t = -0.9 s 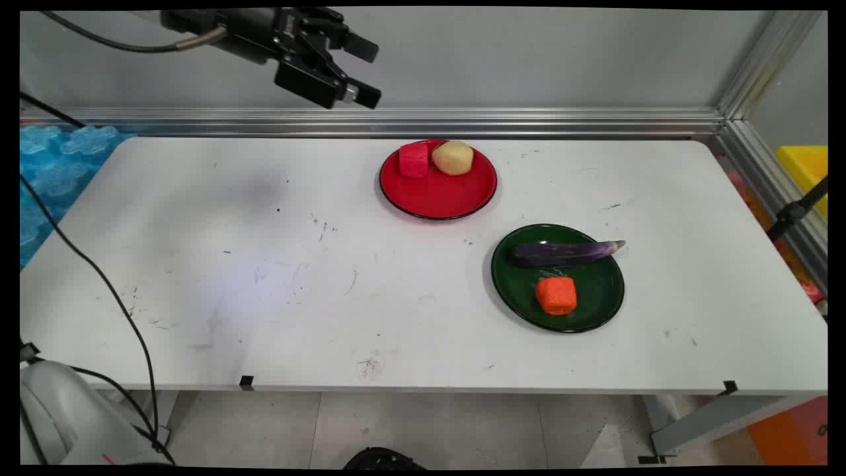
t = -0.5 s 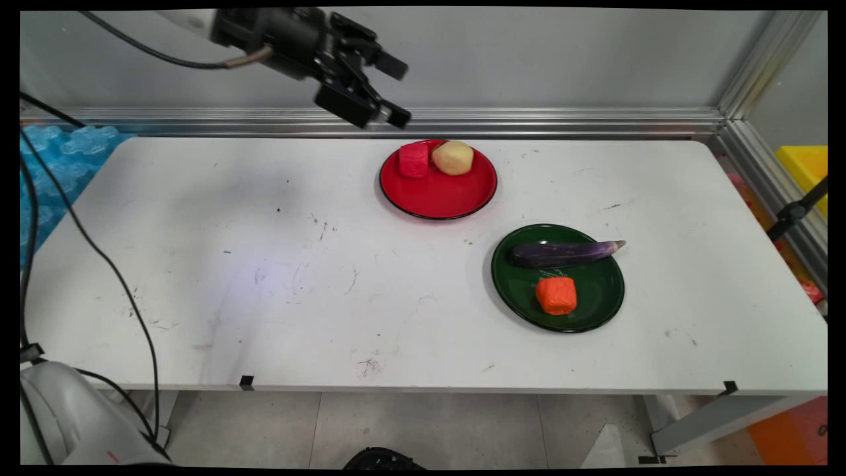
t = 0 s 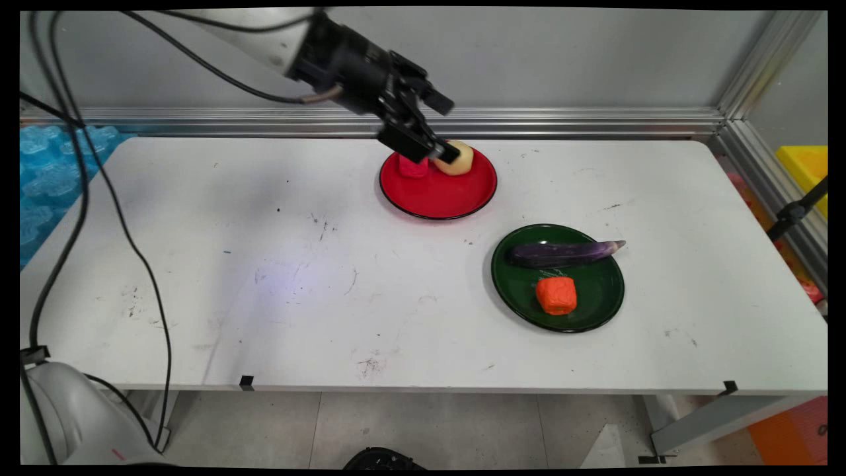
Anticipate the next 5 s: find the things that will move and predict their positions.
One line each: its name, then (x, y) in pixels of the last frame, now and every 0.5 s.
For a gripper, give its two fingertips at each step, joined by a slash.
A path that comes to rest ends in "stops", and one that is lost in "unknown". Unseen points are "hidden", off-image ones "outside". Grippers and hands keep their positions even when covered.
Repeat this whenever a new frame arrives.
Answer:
purple eggplant: (563, 253) (563, 253) (563, 253) (563, 253) (563, 253) (564, 252) (563, 244) (558, 222) (522, 221) (470, 231) (418, 241)
black robot gripper: (455, 156)/(449, 107) (496, 192)/(488, 143) (524, 221)/(517, 174) (533, 242)/(531, 197) (539, 261)/(542, 222) (541, 268)/(543, 240) (540, 257)/(542, 237) (535, 234)/(537, 214) (497, 232)/(501, 213) (443, 241)/(449, 222) (390, 250)/(397, 231)

